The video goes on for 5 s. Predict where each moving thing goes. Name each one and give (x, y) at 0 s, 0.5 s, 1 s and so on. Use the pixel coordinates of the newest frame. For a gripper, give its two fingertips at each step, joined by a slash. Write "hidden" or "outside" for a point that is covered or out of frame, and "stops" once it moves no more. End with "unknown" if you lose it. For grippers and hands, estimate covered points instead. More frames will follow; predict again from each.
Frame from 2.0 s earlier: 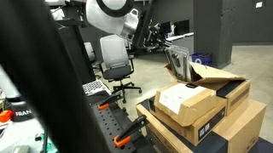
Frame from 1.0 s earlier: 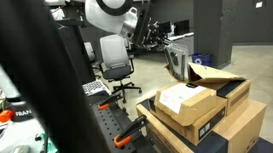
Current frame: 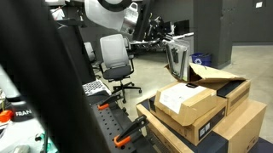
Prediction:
clear plastic blister pack: (179, 60) (180, 57) (180, 54) (179, 52) (178, 51) (178, 50) stops
gripper: (171, 39)/(171, 39) (173, 34)/(173, 35) (174, 31)/(174, 31) (175, 27)/(175, 28) (173, 27)/(172, 27) (172, 27)/(172, 27) (173, 26)/(173, 27) stops

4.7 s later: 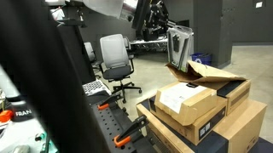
clear plastic blister pack: (180, 48) (180, 48) (180, 48) (179, 48) (178, 47) (179, 44) (181, 39) (181, 37) (180, 37) (178, 39) (177, 39)
gripper: (174, 25)/(174, 26) (174, 25)/(174, 26) (174, 25)/(174, 26) (173, 25)/(173, 25) (173, 24)/(173, 24) (174, 21)/(174, 21) (175, 15)/(175, 15) (176, 13)/(176, 13) (174, 14)/(173, 14) (171, 16)/(171, 16) (171, 17)/(171, 17)

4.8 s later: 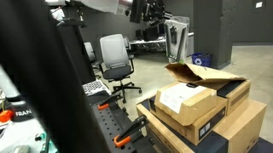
clear plastic blister pack: (177, 40) (177, 39) (177, 38) (178, 35) (181, 30) (179, 30) (178, 37) (178, 41) (179, 42) (179, 43) (180, 45)
gripper: (171, 17)/(171, 17) (171, 17)/(171, 17) (171, 14)/(171, 14) (171, 13)/(171, 14) (171, 10)/(171, 10) (171, 9)/(171, 9) (171, 15)/(171, 15) (171, 21)/(171, 21) (171, 22)/(171, 22) (171, 22)/(171, 22) (172, 24)/(172, 25)

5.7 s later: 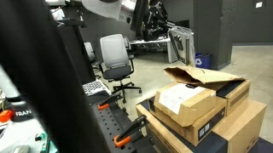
clear plastic blister pack: (183, 46) (184, 46) (184, 46) (184, 47) (185, 48) (186, 49) (187, 50) (187, 51) stops
gripper: (174, 26)/(173, 26) (175, 26)/(175, 26) (175, 26)/(175, 26) (175, 27)/(175, 27) (176, 27)/(176, 27) (177, 27)/(177, 28) (179, 29)/(179, 29) (179, 30)/(179, 30) stops

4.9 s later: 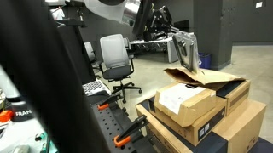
clear plastic blister pack: (186, 52) (186, 54) (186, 55) (187, 56) (187, 57) (186, 58) (186, 59) (186, 60) stops
gripper: (178, 31)/(178, 31) (177, 33)/(177, 33) (177, 35)/(177, 35) (178, 36)/(177, 36) (178, 37)/(178, 37) (177, 39)/(177, 39) (176, 39)/(176, 39) (177, 40)/(177, 41) (176, 41)/(176, 41) stops

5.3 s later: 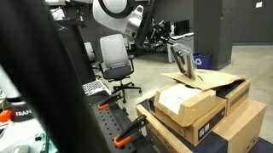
clear plastic blister pack: (184, 61) (184, 61) (185, 61) (185, 62) (185, 64) (186, 65) (187, 70) (188, 78) (189, 83) stops
gripper: (175, 43)/(175, 43) (175, 43)/(175, 43) (176, 43)/(175, 43) (176, 44)/(176, 44) (175, 45)/(175, 46) (175, 47)/(175, 47) (176, 47)/(176, 47) (178, 44)/(175, 50) (181, 38)/(173, 54) (183, 35)/(172, 54) (183, 35)/(172, 54)

